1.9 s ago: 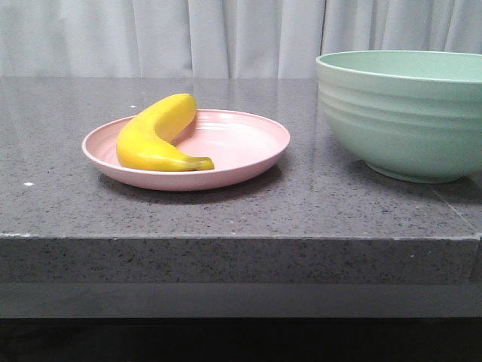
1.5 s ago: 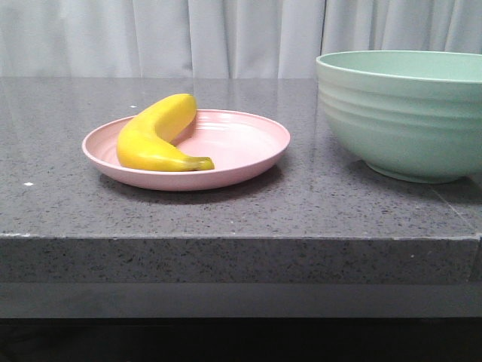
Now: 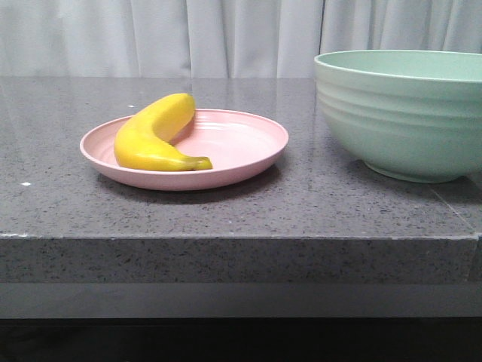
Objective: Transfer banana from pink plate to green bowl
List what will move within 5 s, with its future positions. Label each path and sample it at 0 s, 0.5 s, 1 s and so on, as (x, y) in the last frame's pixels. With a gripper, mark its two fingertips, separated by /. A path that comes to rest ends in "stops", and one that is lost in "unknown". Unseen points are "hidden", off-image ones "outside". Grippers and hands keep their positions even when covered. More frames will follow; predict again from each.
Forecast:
yellow banana: (157, 136) (157, 136) (157, 136) (159, 135) (162, 133) (165, 132) (176, 50) (167, 5) (166, 5) (168, 4) (187, 21)
robot's left gripper: outside outside outside (102, 118)/(158, 115) (121, 149)/(174, 149) (138, 141)/(162, 142) (153, 67)/(179, 65) outside outside outside outside

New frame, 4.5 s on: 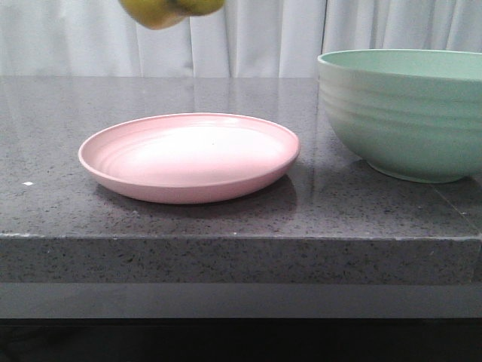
yellow banana: (168, 4) (187, 21) (238, 38) (325, 57) (376, 72) (385, 81) (396, 90) stops

